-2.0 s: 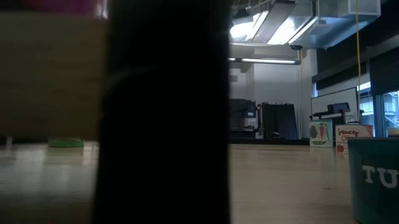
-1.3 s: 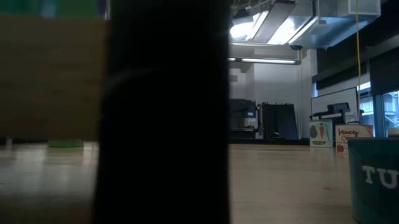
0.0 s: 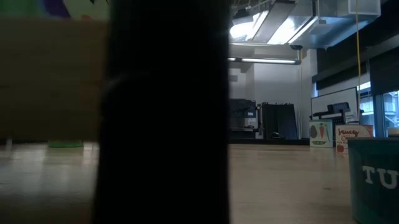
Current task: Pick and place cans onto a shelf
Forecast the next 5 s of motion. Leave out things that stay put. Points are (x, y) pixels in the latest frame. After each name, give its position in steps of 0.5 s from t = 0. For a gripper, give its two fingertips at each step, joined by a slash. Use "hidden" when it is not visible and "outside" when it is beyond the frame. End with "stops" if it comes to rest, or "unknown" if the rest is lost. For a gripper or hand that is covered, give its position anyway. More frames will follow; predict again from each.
light blue vegetable can: (321, 134) (321, 134) (321, 134) (321, 134) (321, 134) (321, 134) (321, 134) (322, 134) (323, 133) (309, 127) (285, 117)
right gripper: outside outside (281, 63)/(288, 62) (299, 97)/(305, 96) (306, 114)/(313, 111) (308, 120)/(314, 117) (310, 123)/(316, 120) (314, 125)/(319, 122) (313, 125)/(317, 121) (300, 118)/(303, 115) (278, 108)/(281, 105)

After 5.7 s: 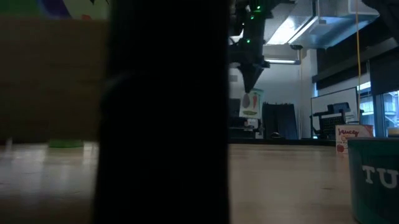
right gripper: (247, 93)/(250, 91) (231, 90)/(234, 89) (214, 88)/(217, 86) (202, 89)/(205, 88) (197, 98)/(200, 97) (192, 88)/(197, 87) (191, 87)/(197, 85) (191, 86)/(197, 85) stops

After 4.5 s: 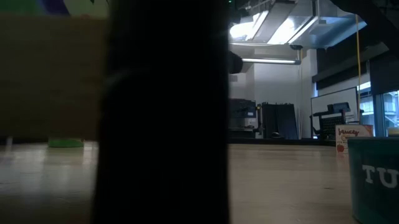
right gripper: (191, 84)/(197, 83) (190, 84)/(199, 83) (188, 75)/(199, 73) outside outside outside outside outside outside outside outside

